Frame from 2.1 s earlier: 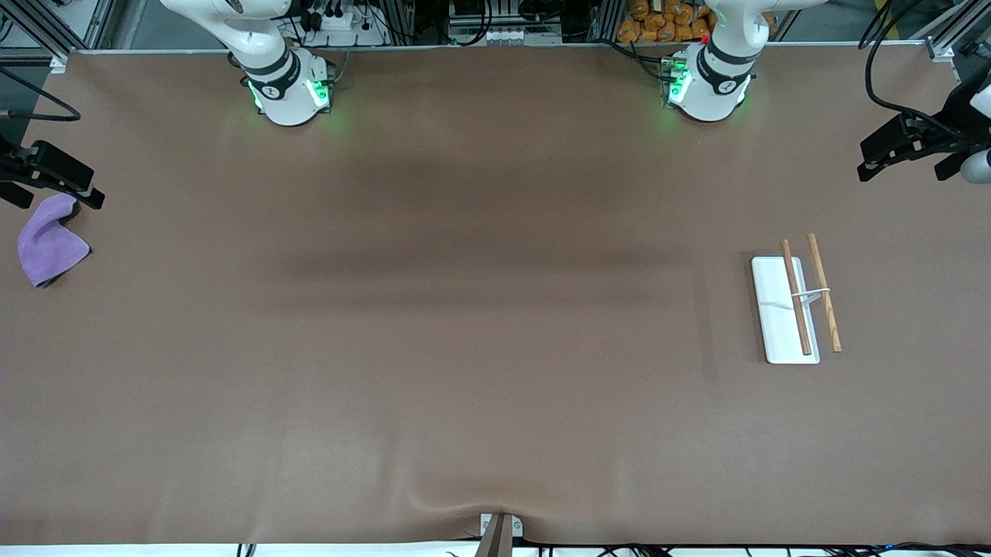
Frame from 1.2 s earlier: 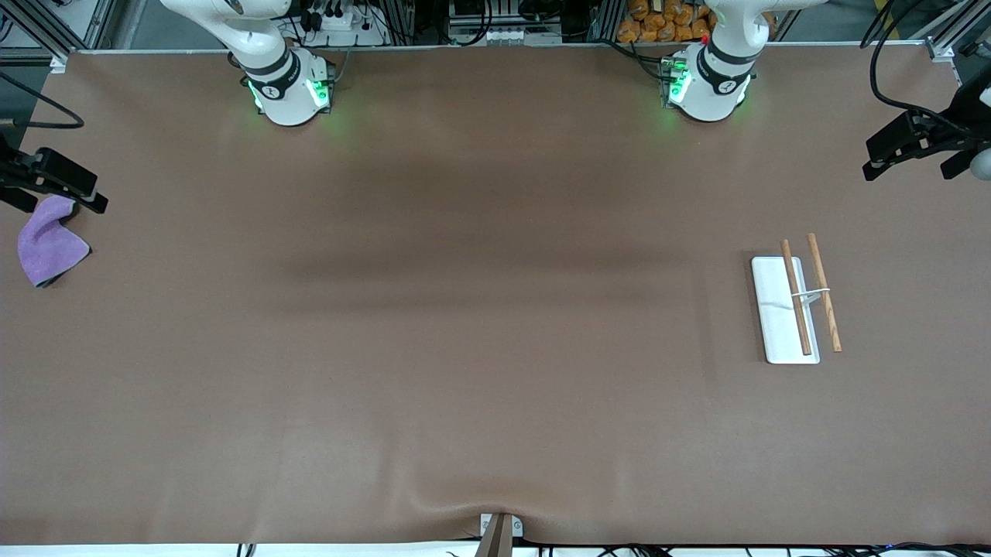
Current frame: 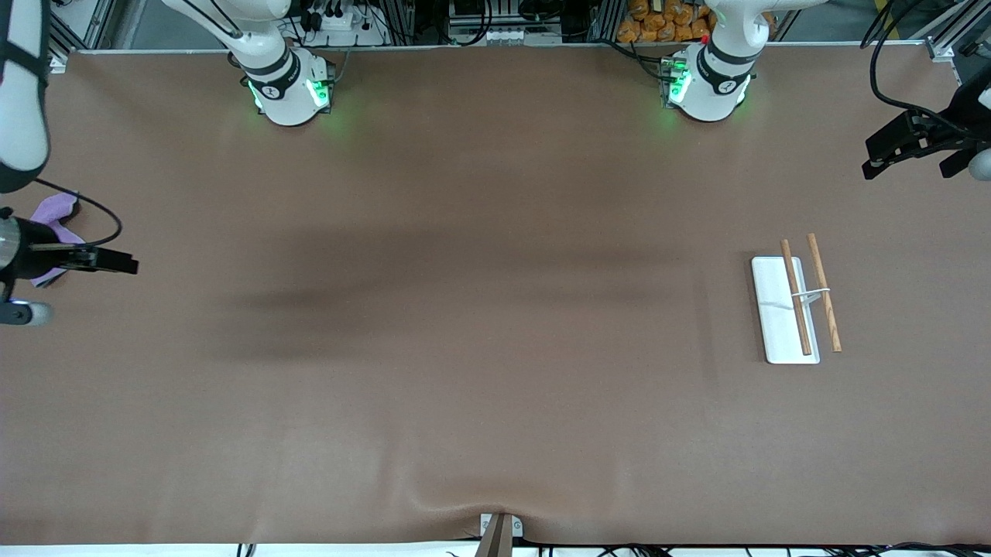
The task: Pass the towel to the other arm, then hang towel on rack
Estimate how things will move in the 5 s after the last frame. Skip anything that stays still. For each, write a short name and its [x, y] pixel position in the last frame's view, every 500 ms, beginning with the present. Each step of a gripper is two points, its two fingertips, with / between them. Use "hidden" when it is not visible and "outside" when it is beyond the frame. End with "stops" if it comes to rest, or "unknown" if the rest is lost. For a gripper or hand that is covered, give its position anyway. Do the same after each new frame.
purple towel: [51, 241] [51, 241] [51, 241] [51, 241] [51, 241] [51, 241] [51, 241] [51, 241] [55, 239] [65, 230] [119, 224]
robot's left gripper: [868, 174]/[939, 172] [860, 176]/[931, 175] [859, 176]/[929, 175] [857, 176]/[928, 175] [859, 171]/[930, 170] [863, 165]/[935, 163] [868, 166]/[940, 163] [870, 166]/[940, 163] [861, 167]/[932, 166] [858, 168]/[928, 168] [843, 174]/[910, 176]
robot's right gripper: [79, 262]/[135, 267] [46, 262]/[94, 273] [3, 246]/[50, 259] outside/[34, 258] outside/[22, 251] outside/[22, 234] [9, 240]/[43, 235] [29, 237]/[33, 236] [38, 228]/[39, 228] [19, 209]/[20, 209] [74, 203]/[74, 203]

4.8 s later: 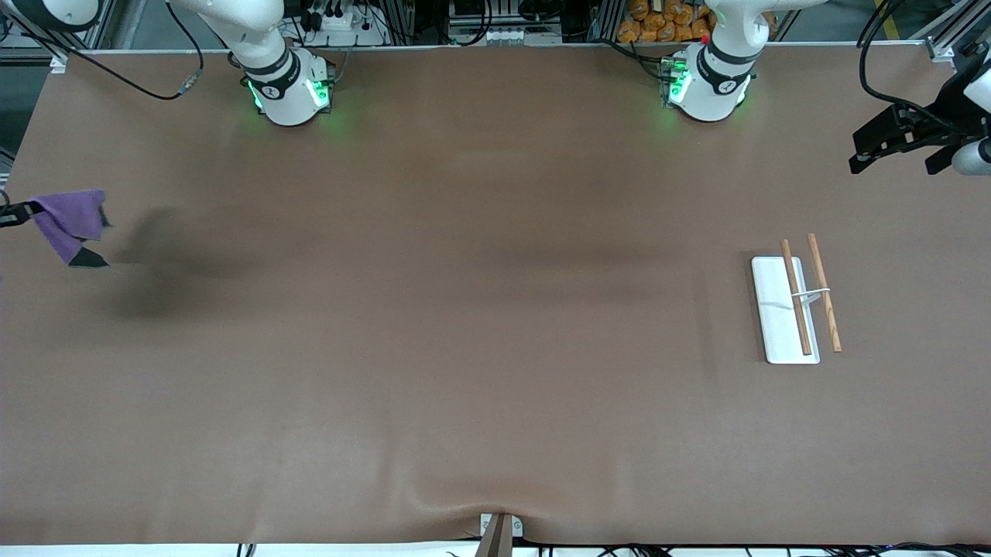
purple towel: [73, 224] [166, 223] [258, 222] [384, 237] [486, 263] [540, 284] [546, 290] [549, 291] [550, 291] [560, 294] [655, 307]
robot's left gripper: [855, 168]/[925, 168] [827, 197]/[890, 199] [743, 249]/[801, 253] [664, 282]/[713, 282] [599, 295]/[645, 286] [586, 301]/[629, 292] [586, 304]/[614, 289] [591, 310]/[611, 291] [595, 307]/[604, 296] [603, 301]/[604, 301] [651, 289]/[652, 289]
robot's right gripper: [36, 205]/[36, 205] [127, 203]/[127, 203] [233, 191]/[234, 192] [359, 207]/[360, 208] [498, 228]/[498, 229] [550, 261]/[550, 262] [556, 270]/[556, 271] [556, 270]/[556, 271] [556, 270]/[556, 271] [554, 270]/[555, 276] [542, 244]/[548, 292]

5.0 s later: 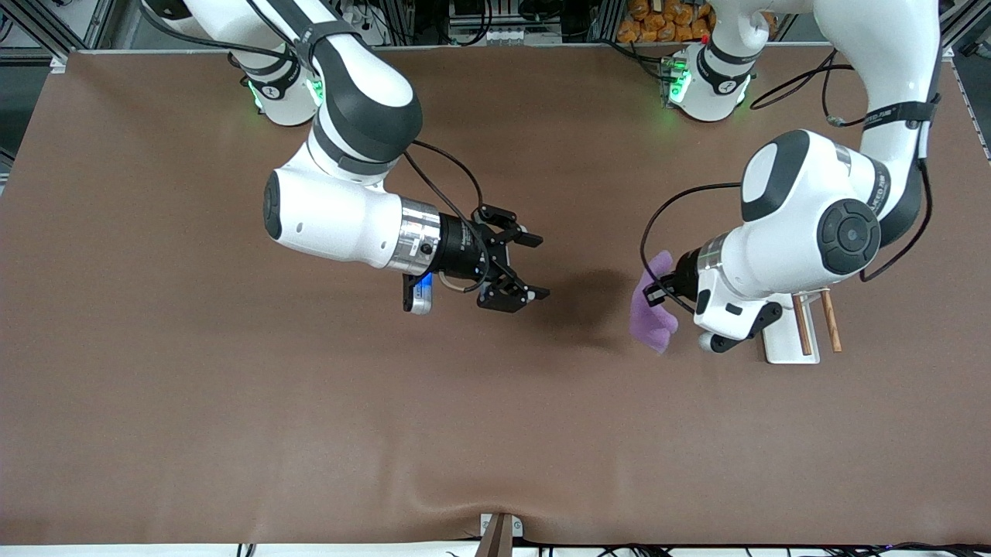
purple towel: [653, 308] [705, 295] [744, 288] [767, 290] [791, 291] [800, 291] stops
robot's left gripper: [649, 290]/[650, 289] [727, 280]/[728, 280] [778, 272]/[779, 272] [802, 275]/[804, 275] [840, 276]/[842, 276] [866, 279]/[868, 280] [878, 283]/[879, 283] [876, 285]/[877, 285] [878, 287]/[879, 288] [871, 286]/[892, 291] [876, 282]/[916, 297]
robot's right gripper: [543, 245]/[549, 291] [483, 242]/[496, 296] [400, 239]/[425, 283] [275, 232]/[316, 263] [193, 249]/[252, 259] [116, 262]/[176, 260] [107, 237]/[163, 234] [100, 223]/[156, 219] [77, 227]/[142, 219] [77, 226]/[144, 216] [67, 216]/[133, 208]

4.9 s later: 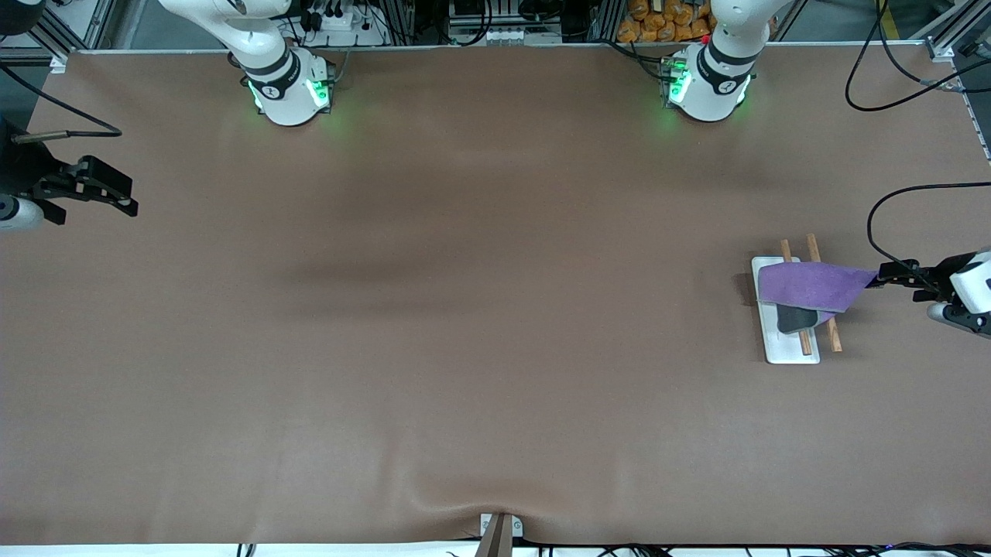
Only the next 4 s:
robot's left gripper: [874, 281]/[914, 296] [885, 287]/[924, 304] [899, 290]/[941, 308] [920, 285]/[966, 308] [899, 270]/[947, 287] [868, 251]/[923, 254] [854, 240]/[918, 243] [835, 224]/[906, 229] [835, 195]/[906, 197]

